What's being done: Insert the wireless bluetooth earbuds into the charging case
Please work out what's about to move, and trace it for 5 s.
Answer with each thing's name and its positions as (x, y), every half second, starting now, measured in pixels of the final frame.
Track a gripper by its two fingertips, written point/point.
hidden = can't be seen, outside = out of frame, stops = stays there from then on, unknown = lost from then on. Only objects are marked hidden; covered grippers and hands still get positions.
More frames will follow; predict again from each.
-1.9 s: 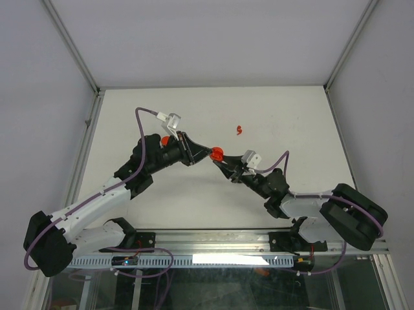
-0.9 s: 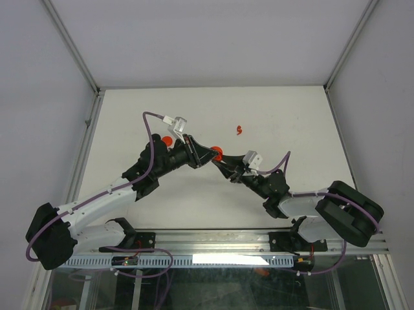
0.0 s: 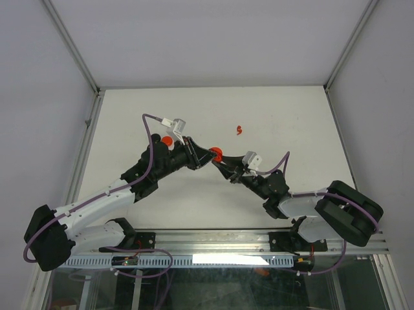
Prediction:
red charging case: (216, 154) (217, 154) (216, 154) (216, 154) (217, 155) (214, 161) (212, 167) (212, 168) (218, 164) (240, 166) (256, 174)
robot's left gripper: (214, 153)/(215, 153) (211, 153)/(216, 153) (210, 154)/(216, 155) (216, 158)/(221, 160) (211, 153)/(221, 156) (204, 148)/(214, 153) (214, 158)/(219, 164) (214, 160)/(218, 166) (191, 146)/(205, 151) (152, 144)/(176, 146) (139, 146)/(164, 145)
robot's right gripper: (213, 158)/(215, 155) (214, 158)/(216, 155) (213, 158)/(216, 155) (213, 158)/(215, 155) (214, 160)/(217, 157) (211, 166)/(213, 163) (209, 169)/(210, 165) (208, 170)/(209, 167) (217, 167)/(219, 165) (247, 169)/(249, 169) (253, 174)/(256, 175)

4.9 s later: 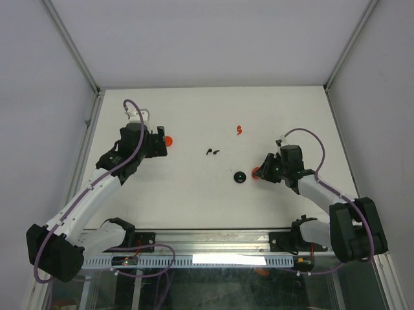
robot's left gripper: (140, 146)/(165, 145) (141, 149)/(165, 146) (144, 147)/(166, 143) (156, 140)/(176, 137) (160, 144)/(175, 141) (161, 143)/(173, 141) (168, 144)/(178, 144) (180, 139)/(190, 144) (195, 147)/(201, 157) (201, 154)/(204, 167) (204, 156)/(207, 169)
robot's right gripper: (254, 174)/(257, 175) (249, 173)/(266, 179) (262, 159)/(281, 163) (268, 157)/(287, 161) (267, 158)/(286, 162) (265, 159)/(284, 162) (260, 162)/(278, 164) (250, 155)/(267, 153) (239, 151)/(252, 149) (210, 160)/(220, 153) (201, 162)/(207, 157)

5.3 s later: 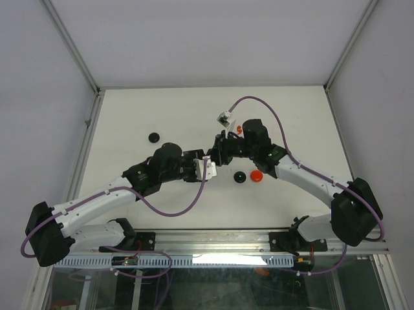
red charging case: hidden hidden (215, 157) (214, 157) (212, 157) (210, 158) (208, 161) (208, 164) (208, 168) (208, 175) (209, 174)
robot's left gripper: (205, 157)/(207, 170) (202, 153)/(208, 172) (195, 143)/(212, 163) (200, 151)/(208, 162) (209, 156)/(211, 165) (212, 158)/(212, 162) (209, 162)/(210, 166) (209, 165)/(210, 170) (208, 168)/(209, 173) (209, 176)/(209, 181) (208, 174)/(209, 178)
robot's right gripper: (201, 160)/(204, 158) (204, 157)/(205, 156) (214, 153)/(215, 151) (217, 152)/(218, 150) (214, 152)/(215, 150) (212, 154)/(212, 152) (210, 158)/(211, 155) (209, 161)/(210, 158) (209, 164)/(210, 161) (210, 160)/(216, 149) (210, 167)/(215, 152)

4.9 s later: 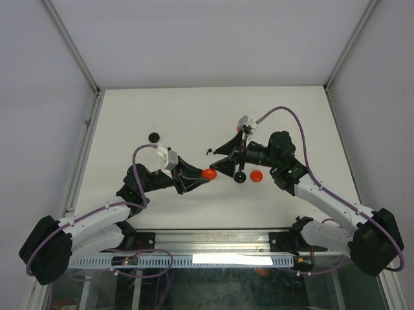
red charging case: (209, 174) (209, 174) (209, 174) (210, 174) (208, 173) (201, 168) (196, 166) (196, 167) (196, 169) stops
red earbud: (239, 132) hidden hidden hidden hidden hidden (239, 132) (239, 132) (240, 132) (243, 133) (247, 141)
robot's left gripper: (208, 174)/(209, 179) (210, 174)/(211, 179) (210, 176)/(211, 180) (211, 179)/(211, 183) (208, 175)/(209, 179) (199, 171)/(202, 174) (195, 171)/(198, 174) (195, 169)/(197, 173) (195, 170)/(197, 174) (195, 173)/(198, 177) (196, 174)/(199, 178)
robot's right gripper: (210, 165)/(215, 151) (209, 173)/(212, 156) (209, 173)/(213, 156) (210, 166)/(216, 149) (211, 160)/(218, 145) (228, 133)/(243, 128) (239, 124)/(248, 123) (239, 128)/(244, 127) (241, 131)/(245, 130) (242, 130)/(246, 129) (247, 140)/(250, 140)

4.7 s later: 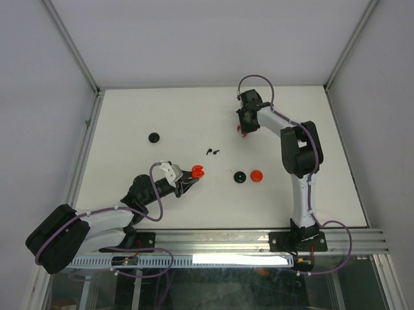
red charging case: (197, 172) (197, 172) (198, 171) (198, 169) (197, 165) (197, 161) stops
red earbud: (245, 135) (248, 145) (248, 146) (245, 151) hidden hidden hidden hidden hidden hidden hidden
robot's left gripper: (196, 174)/(198, 178) (196, 174)/(199, 178) (196, 175)/(199, 179) (196, 171)/(199, 175) (196, 165)/(199, 170) (197, 162)/(199, 166) stops
robot's right gripper: (244, 133)/(247, 132) (247, 143)/(251, 143) (248, 145)/(250, 144) (242, 145)/(245, 144) (227, 144)/(229, 142) (207, 156)/(209, 153) (200, 154)/(202, 152) (198, 158)/(199, 155) (196, 162)/(198, 158) (194, 167)/(200, 156) (193, 161)/(210, 144)

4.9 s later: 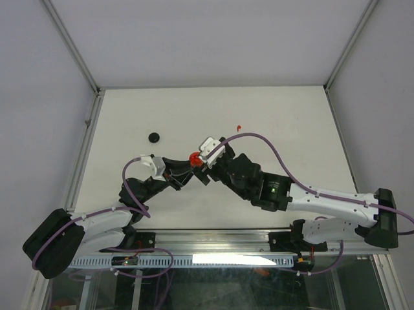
red charging case: (196, 159) (195, 158) (195, 159) (195, 158) (191, 160) (189, 164) (185, 164) (176, 160) (171, 157) stops
red earbud: hidden hidden hidden (217, 181) (221, 192) (222, 194) hidden hidden (226, 194) (225, 194) hidden
robot's left gripper: (197, 162)/(199, 166) (196, 161)/(199, 166) (195, 162)/(198, 166) (195, 161)/(198, 165) (190, 163)/(194, 166) (188, 167)/(191, 170) (185, 168)/(188, 170) (172, 161)/(176, 163) stops
robot's right gripper: (193, 163)/(209, 146) (193, 160)/(212, 145) (199, 157)/(218, 143) (200, 159)/(218, 144) (215, 166)/(231, 156) (220, 195)/(234, 187) (223, 201)/(232, 192) (219, 198)/(224, 188) (219, 198)/(222, 191) (221, 199)/(222, 193) (222, 198)/(223, 195)

